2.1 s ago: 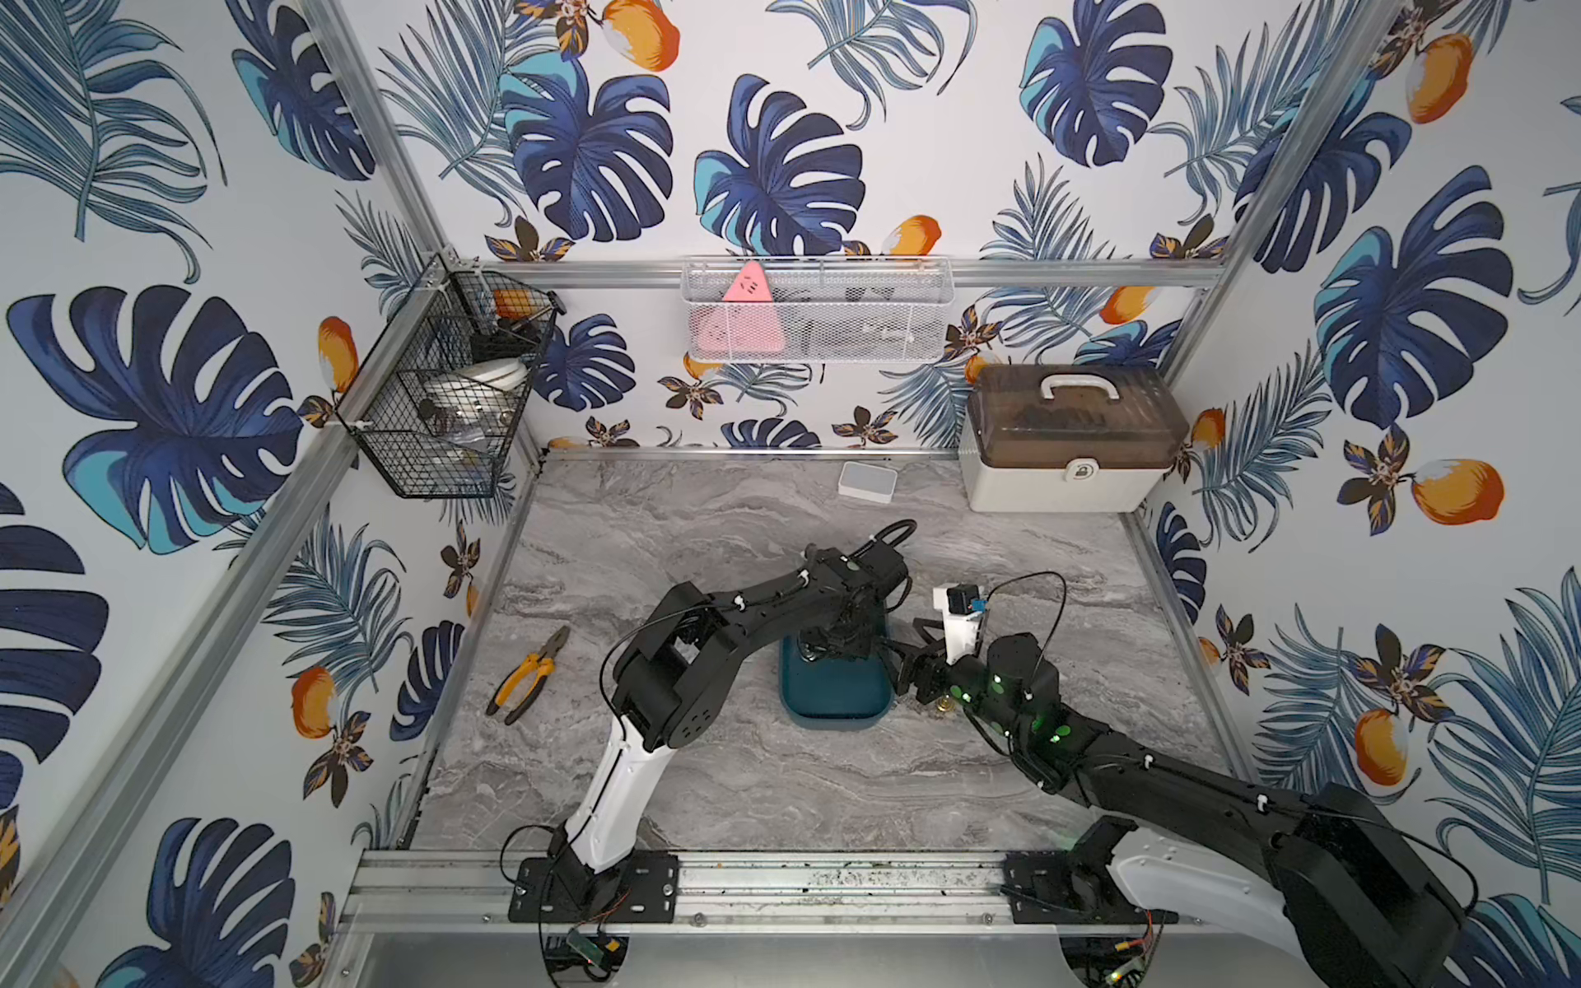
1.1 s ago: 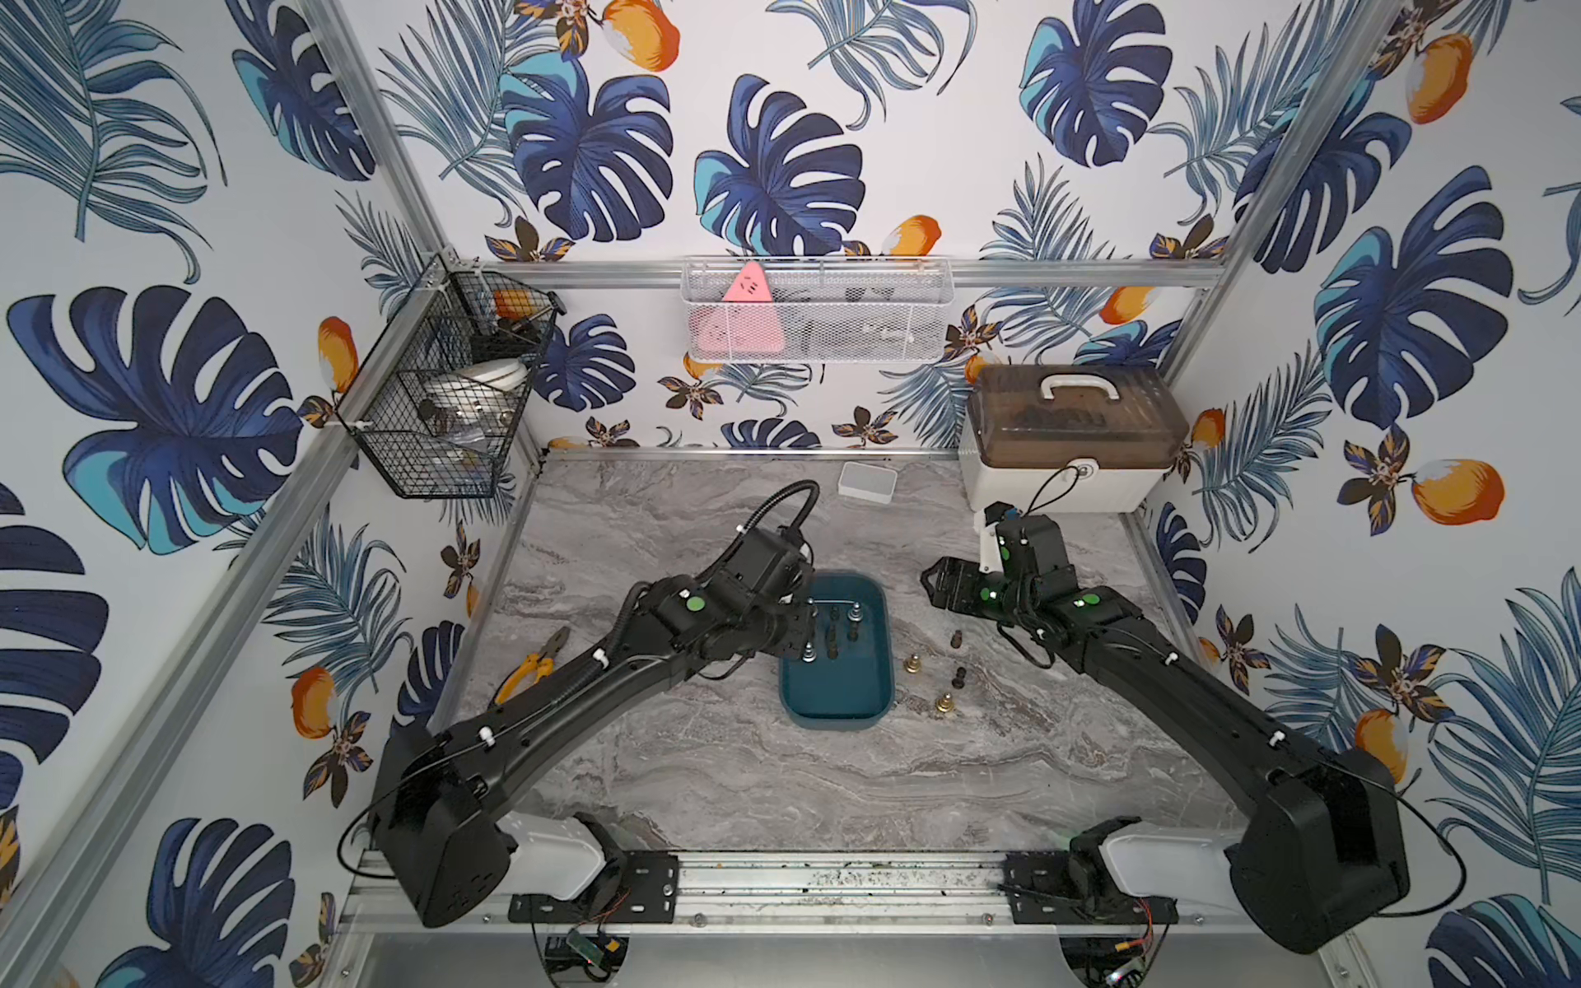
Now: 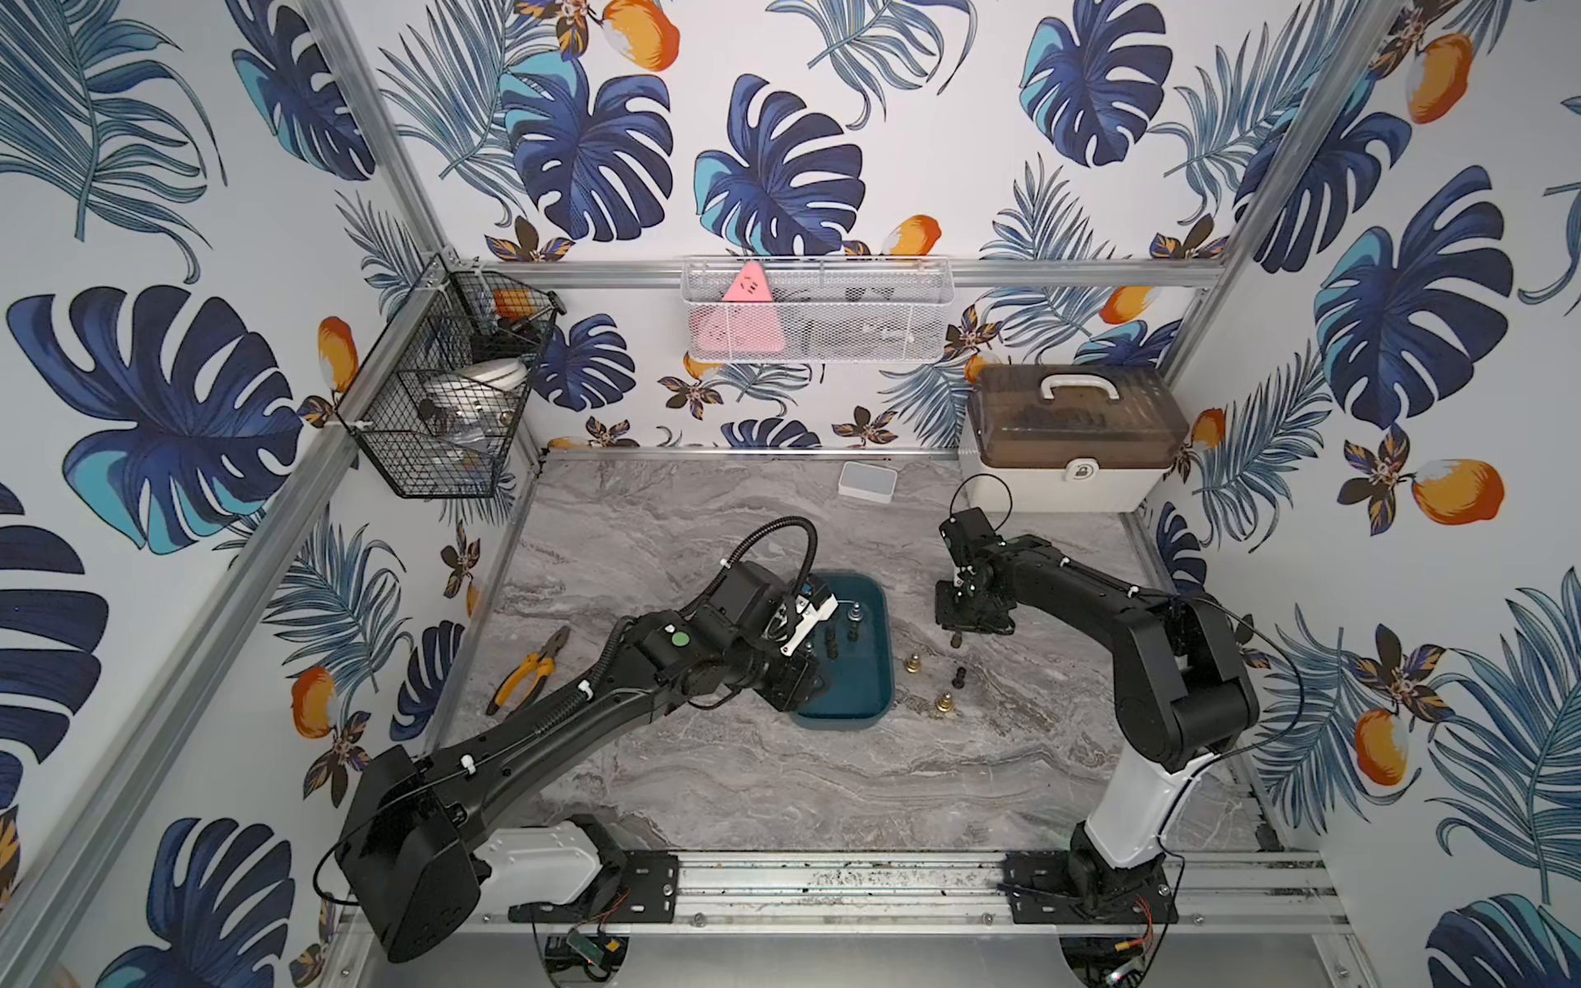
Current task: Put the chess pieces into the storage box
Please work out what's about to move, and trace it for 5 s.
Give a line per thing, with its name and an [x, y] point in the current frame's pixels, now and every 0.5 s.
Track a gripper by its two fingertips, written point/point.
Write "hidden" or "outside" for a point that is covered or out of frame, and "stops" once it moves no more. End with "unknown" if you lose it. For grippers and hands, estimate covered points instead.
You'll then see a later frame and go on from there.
black chess piece: [956, 640] [956, 640] [954, 640] [951, 633] hidden hidden hidden hidden hidden hidden [840, 640]
robot's left gripper: [806, 668]/[830, 687] [806, 668]/[831, 687] [805, 667]/[830, 686] [802, 664]/[827, 683] [795, 655]/[821, 674] [774, 643]/[803, 660] stops
robot's right gripper: [947, 622]/[965, 624] [949, 625]/[963, 626] [949, 631]/[958, 632] [949, 625]/[955, 626] [895, 601]/[901, 600] [846, 640]/[851, 639] stops

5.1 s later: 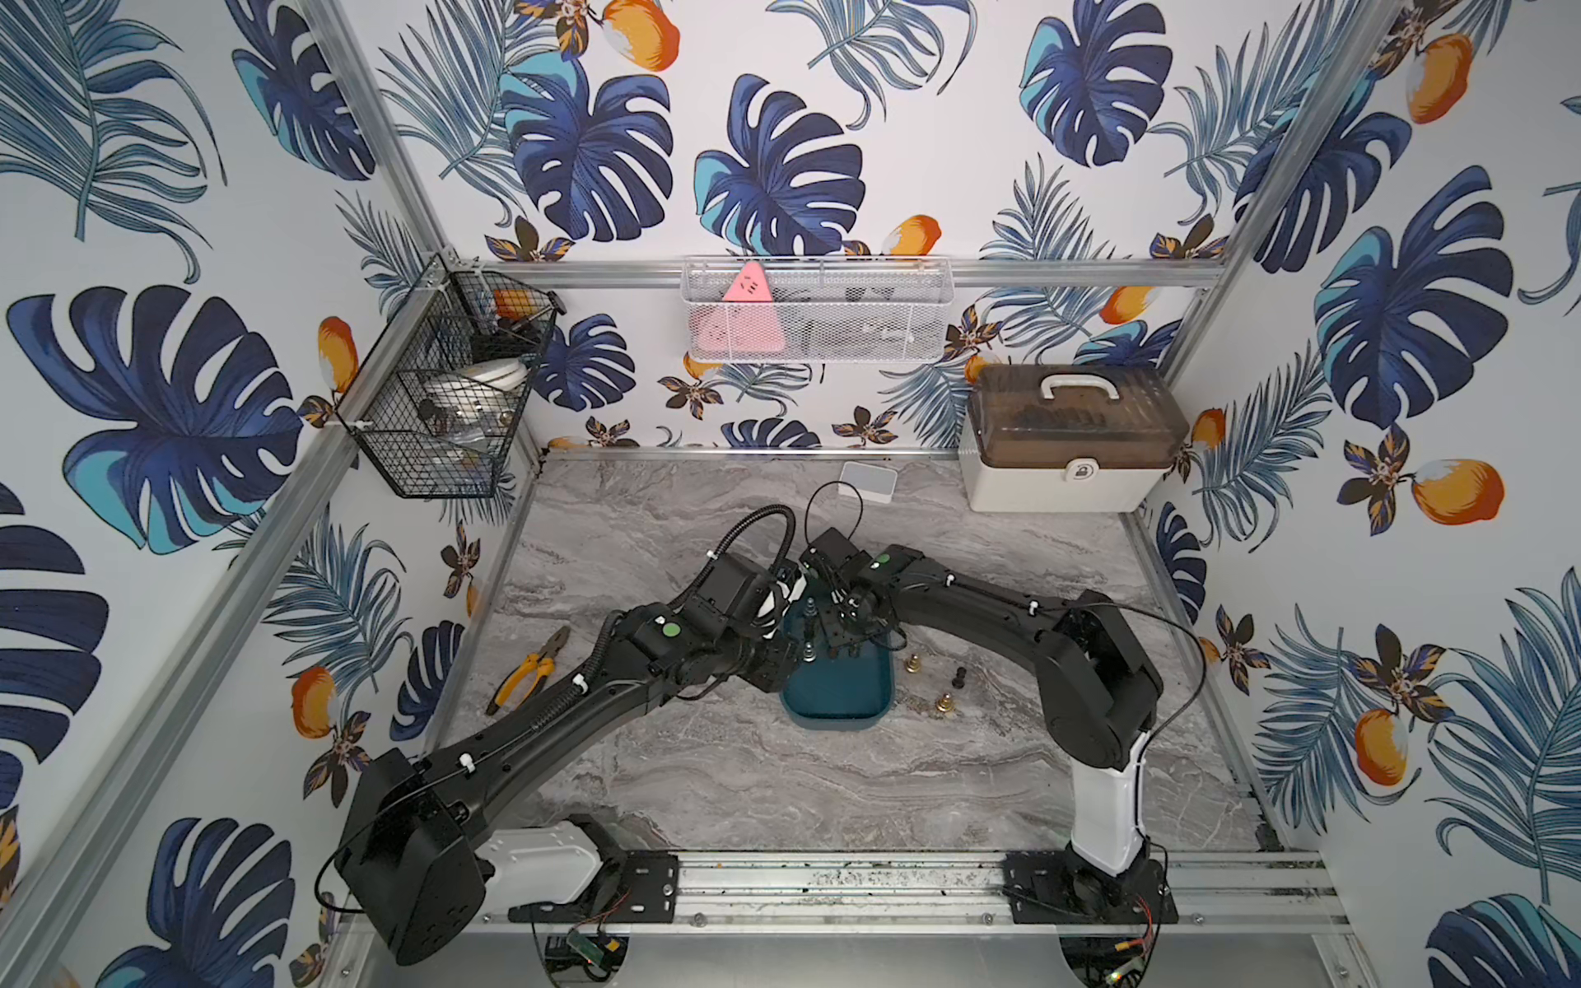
robot's left gripper: [772, 645]/[801, 661] [795, 638]/[824, 658] [805, 648]/[833, 673] [798, 642]/[827, 668] [799, 643]/[828, 670] [801, 645]/[829, 671] [801, 646]/[829, 673] [801, 647]/[829, 673] [800, 644]/[829, 670] [716, 621]/[748, 626] [716, 633]/[748, 638]
robot's right gripper: [836, 632]/[860, 625] [899, 617]/[928, 617] [909, 637]/[936, 638] [897, 644]/[921, 643] [898, 650]/[920, 648] [905, 655]/[921, 653] [907, 658]/[921, 656] [907, 657]/[916, 656] [908, 647]/[916, 646] [846, 633]/[855, 630] [804, 669]/[811, 665]

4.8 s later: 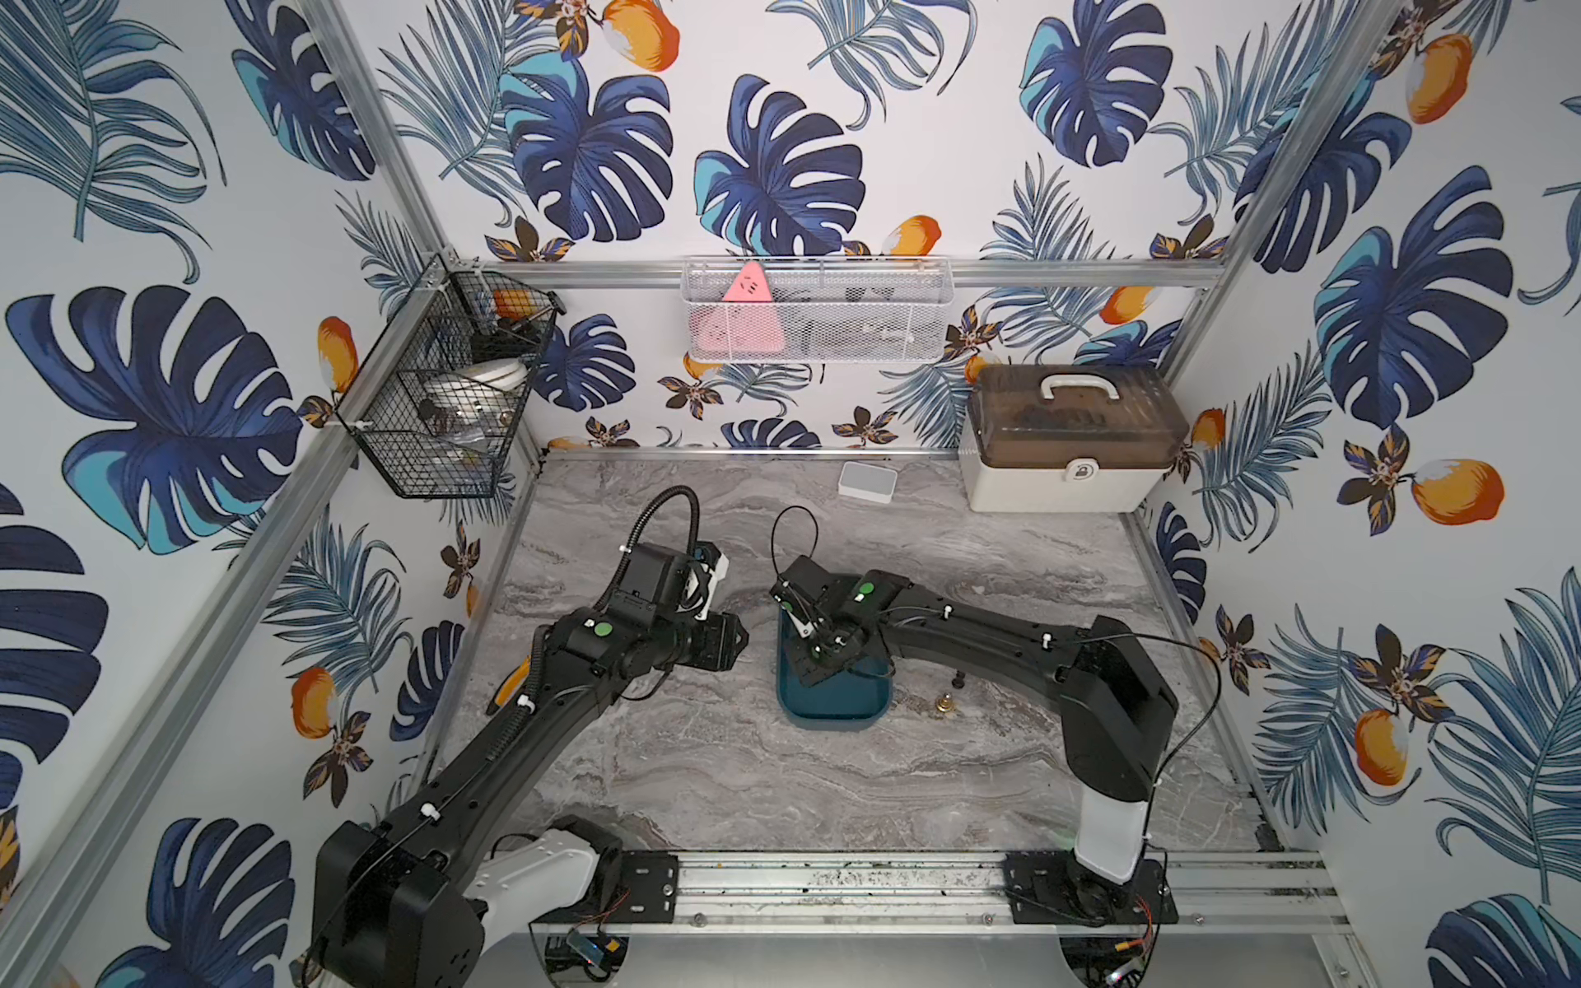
robot's left gripper: [716, 634]/[747, 639] [716, 632]/[749, 638] [716, 632]/[749, 638] [719, 631]/[752, 636] [827, 625]/[858, 650] [871, 676]/[896, 712] [864, 671]/[897, 717] [863, 669]/[899, 720] [863, 668]/[899, 720] [863, 668]/[900, 720] [835, 629]/[880, 668]
robot's right gripper: [805, 664]/[813, 660] [804, 671]/[812, 667] [802, 671]/[810, 666] [794, 657]/[818, 645] [924, 601]/[953, 601] [963, 644]/[990, 647] [949, 661]/[973, 663] [951, 667]/[964, 668] [953, 668]/[965, 669] [953, 667]/[962, 667] [940, 624]/[949, 624]

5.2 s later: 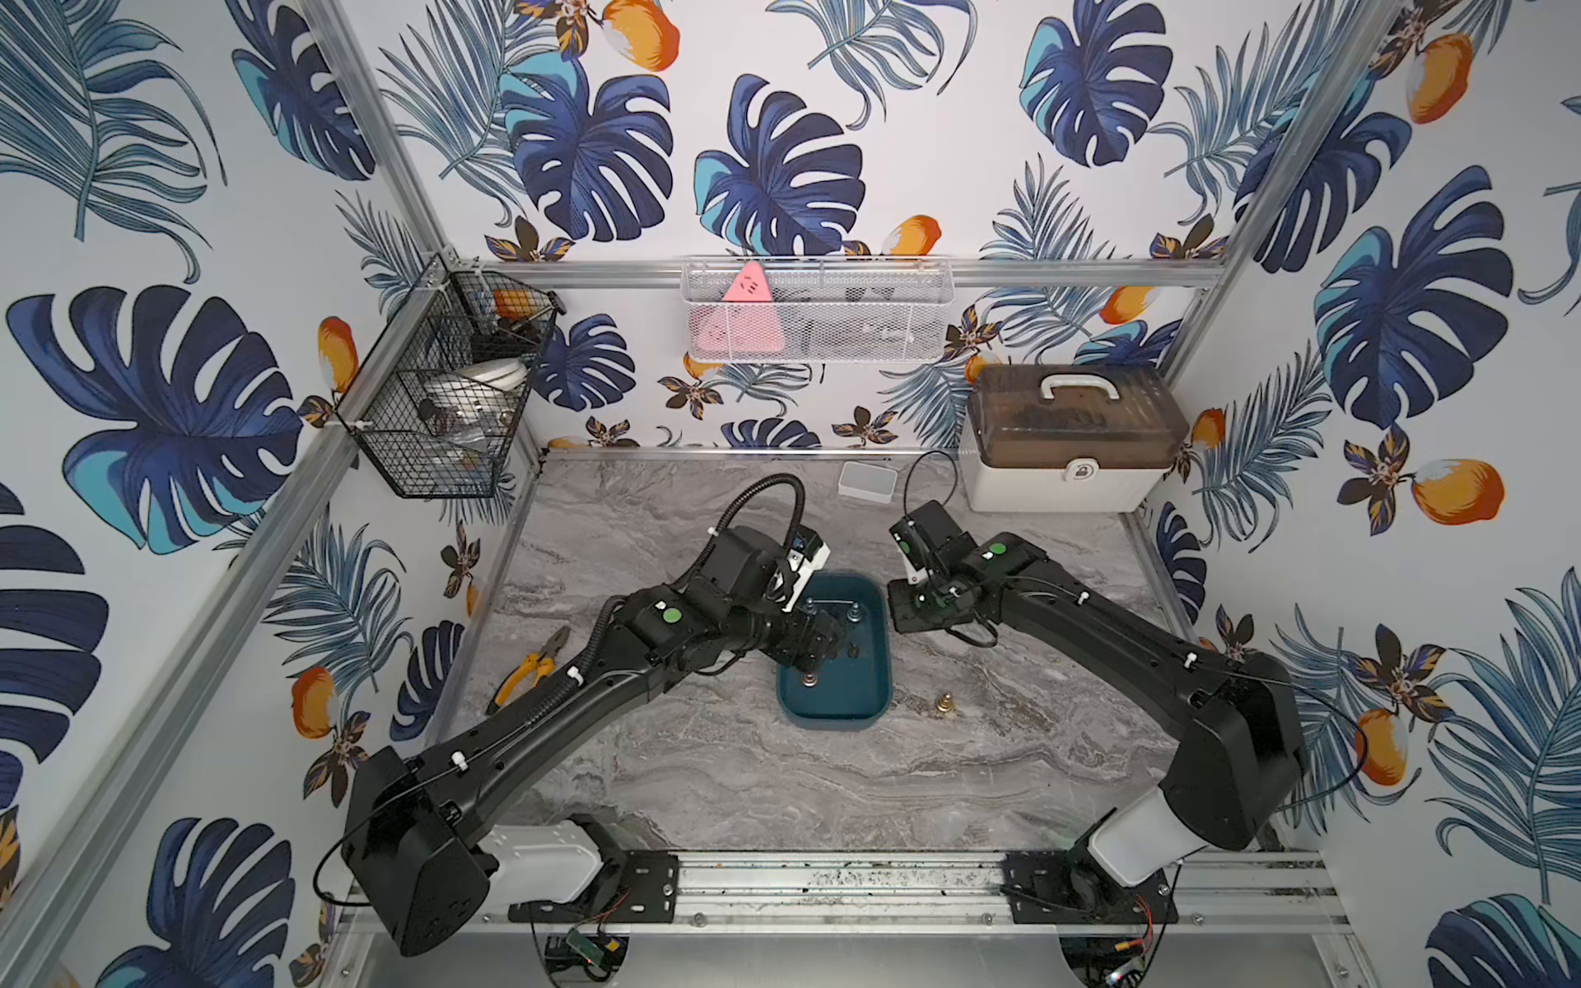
robot's left gripper: [795, 610]/[843, 638] [746, 625]/[794, 642] [743, 632]/[792, 649] [744, 633]/[793, 649] [745, 632]/[793, 649] [745, 632]/[793, 649] [746, 632]/[794, 648] [802, 624]/[847, 653] [837, 660]/[874, 702] stops
robot's right gripper: [901, 614]/[910, 613] [829, 660]/[838, 656] [826, 669]/[834, 665] [826, 664]/[834, 661] [824, 663]/[832, 660] [823, 664]/[835, 659] [815, 648]/[837, 639] [904, 622]/[930, 620] [930, 674]/[957, 672] [935, 690]/[963, 688] [937, 698]/[956, 697]

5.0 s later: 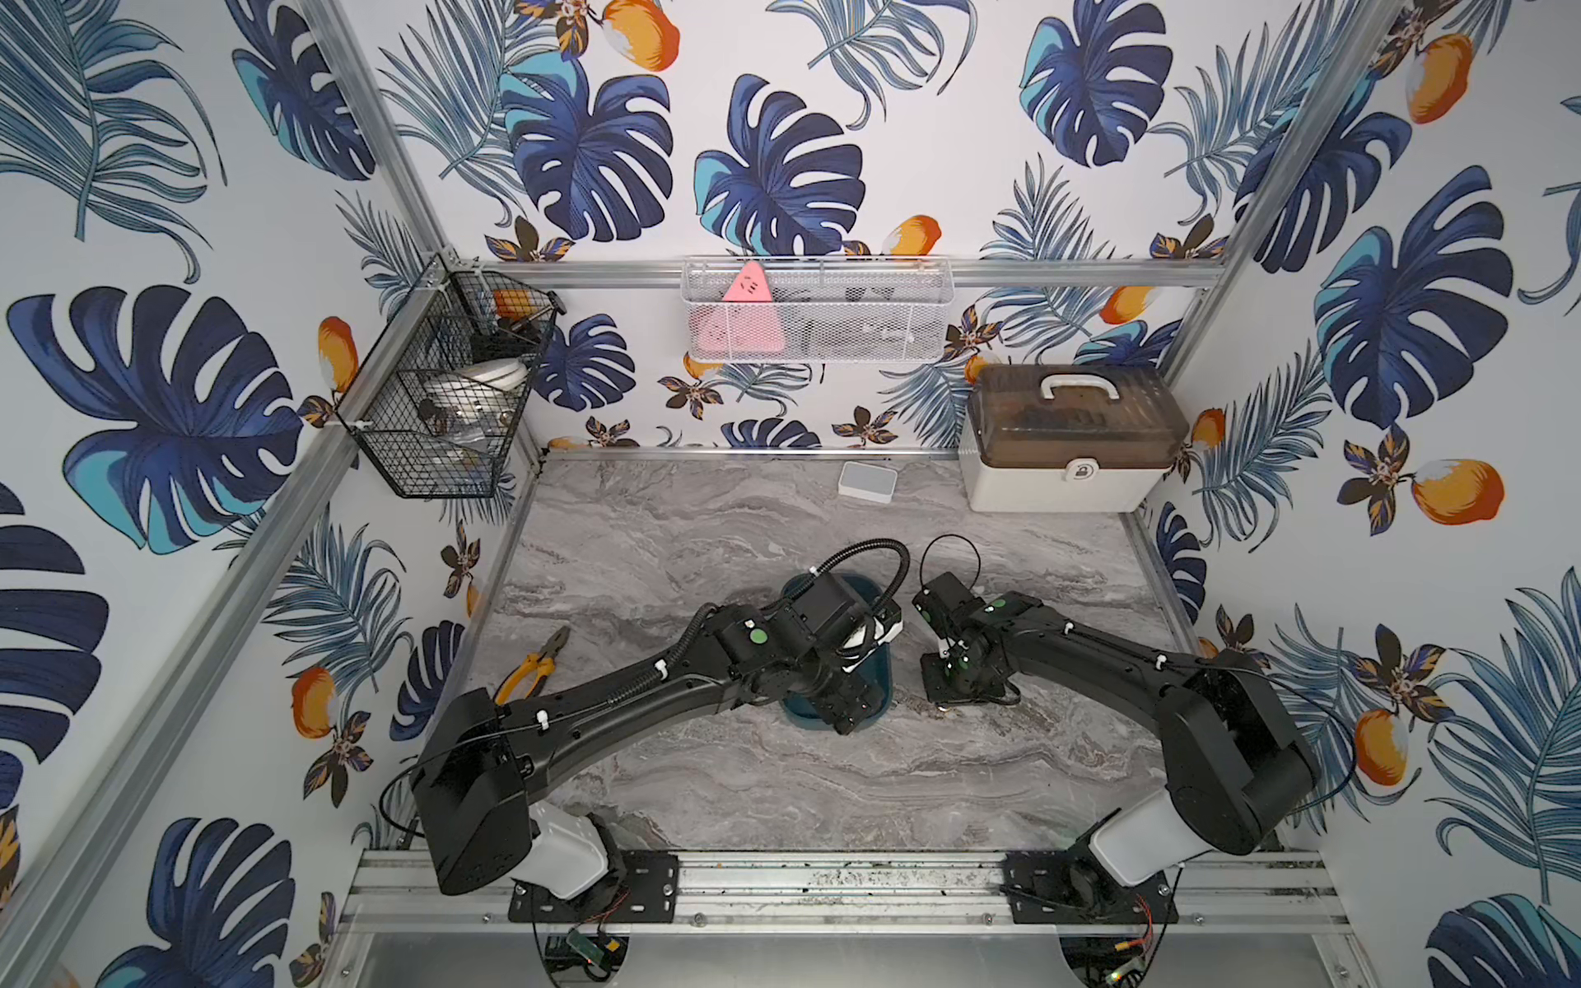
gold chess piece: [941, 704] [941, 704] hidden hidden hidden hidden hidden hidden hidden [857, 679] [857, 679]
robot's left gripper: [840, 665]/[876, 709] [840, 665]/[876, 709] [824, 648]/[865, 687] [761, 618]/[808, 635] [753, 630]/[800, 647] [751, 629]/[799, 646] [751, 628]/[799, 645] [751, 628]/[799, 645] [750, 626]/[798, 643] [702, 567]/[765, 568] [620, 609]/[686, 605]
robot's right gripper: [937, 698]/[956, 697] [940, 699]/[948, 698] [933, 666]/[941, 666] [859, 652]/[867, 649] [853, 672]/[860, 668] [855, 677]/[863, 674] [853, 677]/[861, 674] [851, 678]/[864, 672] [841, 654]/[868, 645] [887, 579]/[938, 572] [965, 597]/[1028, 605]

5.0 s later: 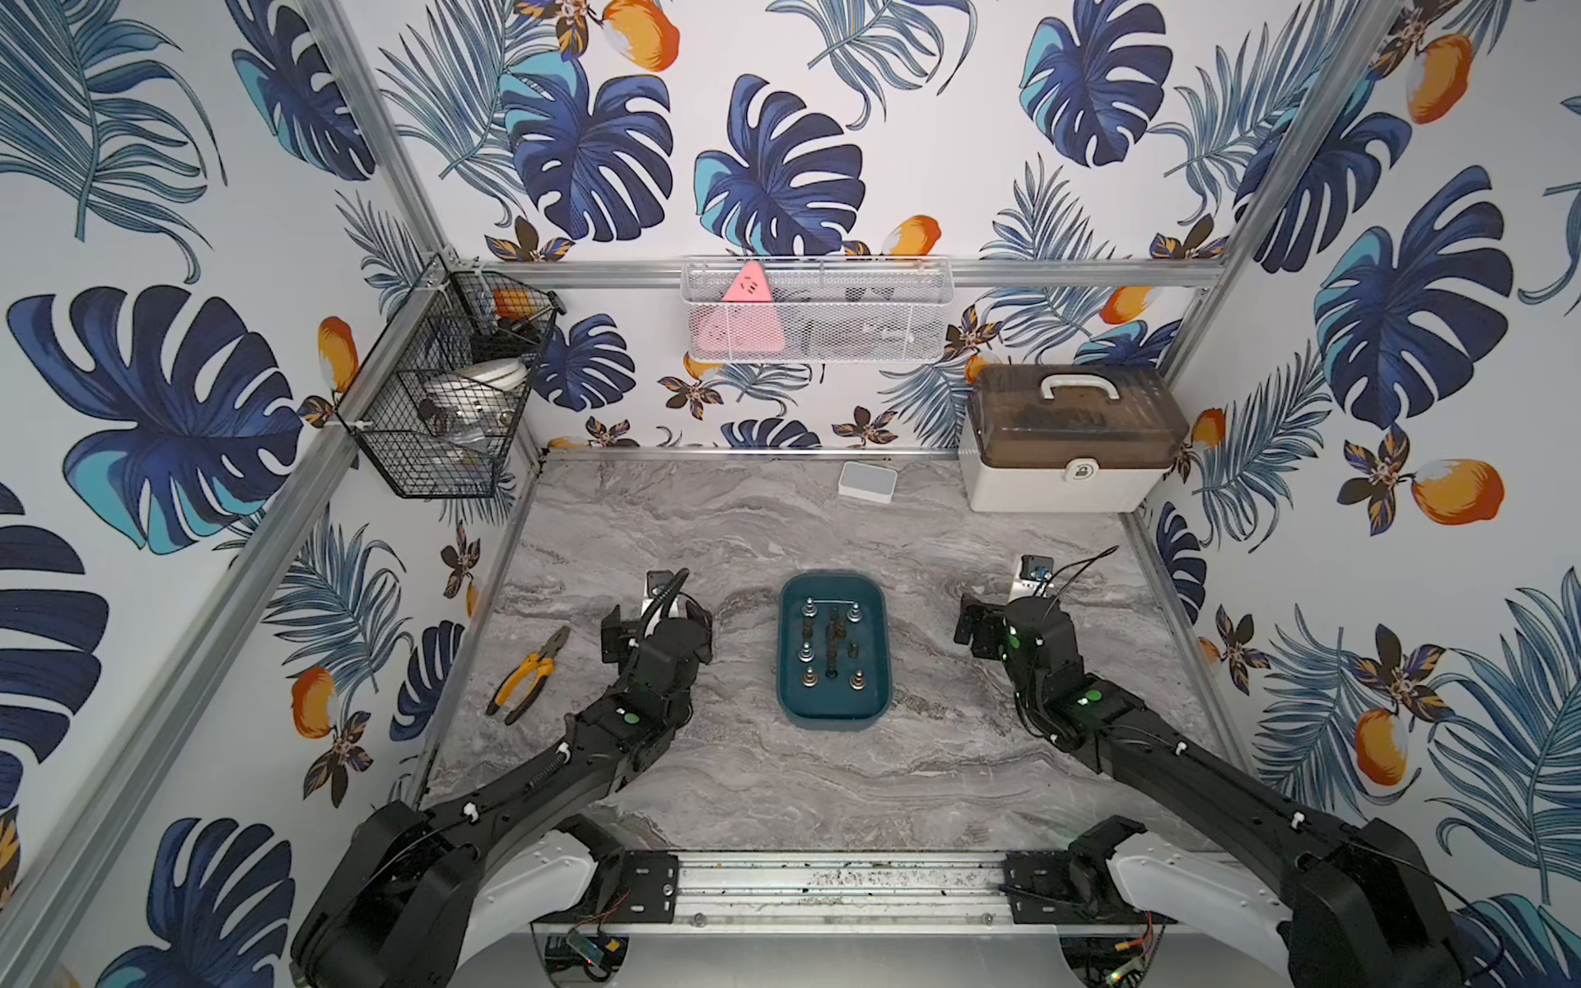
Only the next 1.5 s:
robot's left gripper: [620, 609]/[686, 605] [592, 610]/[654, 601] [601, 606]/[661, 597] [613, 595]/[672, 590]

